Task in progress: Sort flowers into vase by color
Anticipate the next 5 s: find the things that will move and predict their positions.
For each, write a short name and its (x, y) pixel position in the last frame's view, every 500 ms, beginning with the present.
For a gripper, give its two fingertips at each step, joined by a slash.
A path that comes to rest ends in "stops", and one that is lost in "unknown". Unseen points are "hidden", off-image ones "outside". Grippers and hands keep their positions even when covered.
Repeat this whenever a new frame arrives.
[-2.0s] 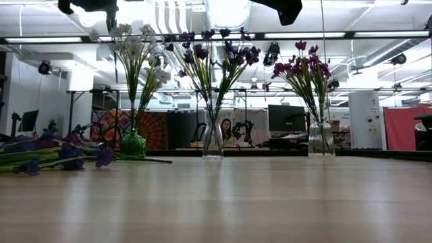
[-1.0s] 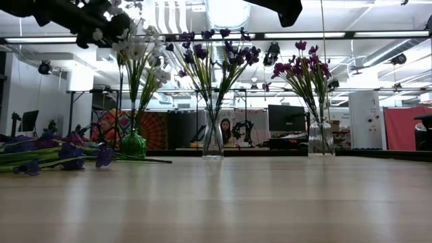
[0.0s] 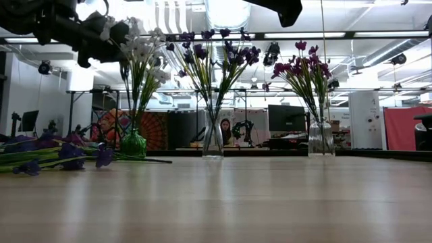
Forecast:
white flower bunch: (126, 68) (129, 72) (129, 73) (131, 75) (132, 76) (129, 78) (125, 80) (120, 83) (114, 85) (107, 86) (106, 86)
robot's left gripper: (130, 58)/(130, 58) (132, 63)/(132, 63) (133, 66)/(133, 66) (134, 68)/(134, 68) (135, 68)/(137, 68) (129, 76)/(137, 74) (120, 78)/(130, 75) (114, 88)/(127, 83) (104, 95)/(118, 88) (97, 87)/(112, 77) (81, 68)/(97, 57)
robot's right gripper: outside outside/(238, 3) outside/(236, 9) outside/(236, 9) outside/(236, 9) outside/(236, 9) outside/(237, 9) outside/(236, 9) outside/(237, 11) stops

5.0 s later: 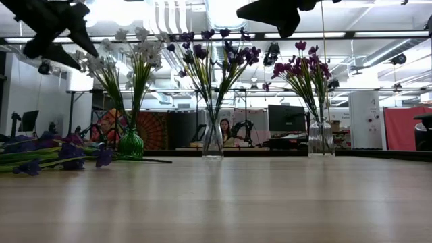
robot's left gripper: (81, 68)/(97, 57) (80, 46)/(93, 30) (101, 16)/outside outside outside outside outside outside outside outside outside
robot's right gripper: outside/(238, 14) (238, 2)/(238, 23) (234, 12)/(235, 31) (235, 14)/(236, 32) (238, 23)/(238, 39) stops

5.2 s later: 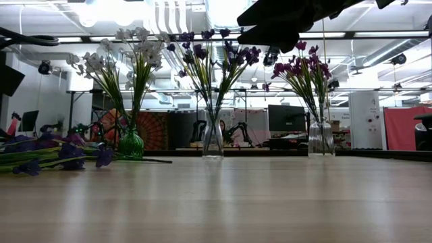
dark purple flower bunch: (45, 157) (47, 155) (56, 142) (82, 99) hidden hidden (178, 20) (182, 20) (197, 20) (205, 22) (209, 25)
robot's left gripper: outside outside outside (11, 71)/(11, 71) outside outside outside outside (201, 5)/(201, 5) outside outside
robot's right gripper: (239, 24)/(239, 40) (239, 23)/(239, 39) (238, 22)/(238, 37) (254, 50)/(252, 60) (274, 78)/(270, 85) (268, 33)/(260, 49) outside/(248, 7) outside outside outside outside

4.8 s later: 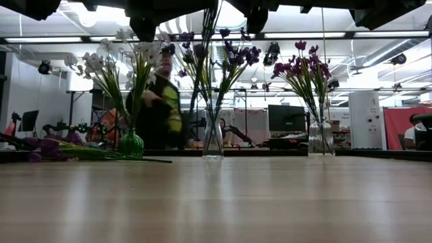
dark purple flower bunch: (209, 23) (210, 28) (238, 8) (249, 1) (245, 0) (239, 2) (229, 5) (226, 13) (225, 26) (225, 30) (225, 30)
robot's left gripper: outside (212, 3)/outside (186, 22)/(190, 6) (142, 30)/(141, 18) (136, 28)/(134, 17) (135, 29)/(133, 20) (134, 31)/(132, 23) (135, 31)/(134, 23) stops
robot's right gripper: outside outside outside outside outside outside outside (219, 4)/(219, 4) (219, 16)/(219, 16) stops

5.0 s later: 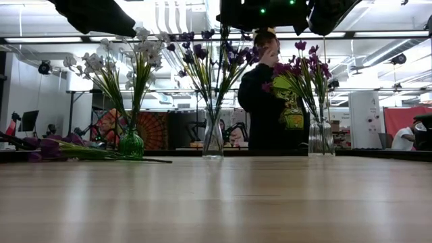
dark purple flower bunch: (225, 30) (225, 31) (225, 34) (226, 36) (225, 41) (224, 50) (224, 53) (224, 54) (225, 58) (226, 61) (226, 62)
robot's left gripper: (134, 33)/(133, 26) (134, 33)/(133, 26) (134, 33)/(133, 26) (134, 33)/(134, 26) (135, 32)/(136, 26) (135, 32)/(136, 26) (135, 32)/(136, 26) (135, 32)/(136, 26) (135, 32)/(136, 26) (153, 4)/outside outside
robot's right gripper: (219, 18)/(219, 18) (219, 18)/(219, 18) (220, 20)/(220, 20) (221, 21)/(221, 21) (222, 23)/(222, 23) (219, 32)/(219, 32) (219, 33)/(219, 33) (217, 33)/(221, 35) (214, 38)/(222, 42) (211, 42)/(223, 46) (210, 43)/(224, 47)

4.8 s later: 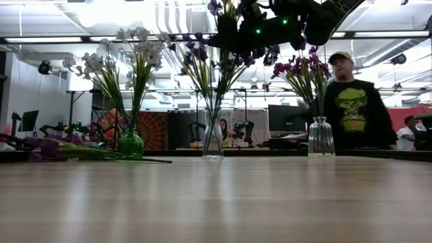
dark purple flower bunch: (226, 62) (226, 62) (225, 62) (222, 65) (220, 69) (222, 71) (221, 72) (218, 72) stops
robot's left gripper: outside (197, 4)/outside (212, 30)/(221, 25) (212, 29)/(220, 27) (205, 33)/(208, 33) (194, 22)/(198, 21) (178, 10)/(181, 8) (146, 47)/(145, 45) (140, 111)/(138, 115) (144, 149)/(138, 157) (150, 154)/(144, 159)
robot's right gripper: (210, 43)/(223, 47) (210, 43)/(224, 47) (210, 42)/(223, 47) (209, 44)/(224, 49) (213, 39)/(228, 46) (219, 33)/(233, 41) (228, 24)/(241, 33) (246, 5)/(257, 17) outside/(269, 9) outside/(268, 12) (259, 1)/(268, 14)

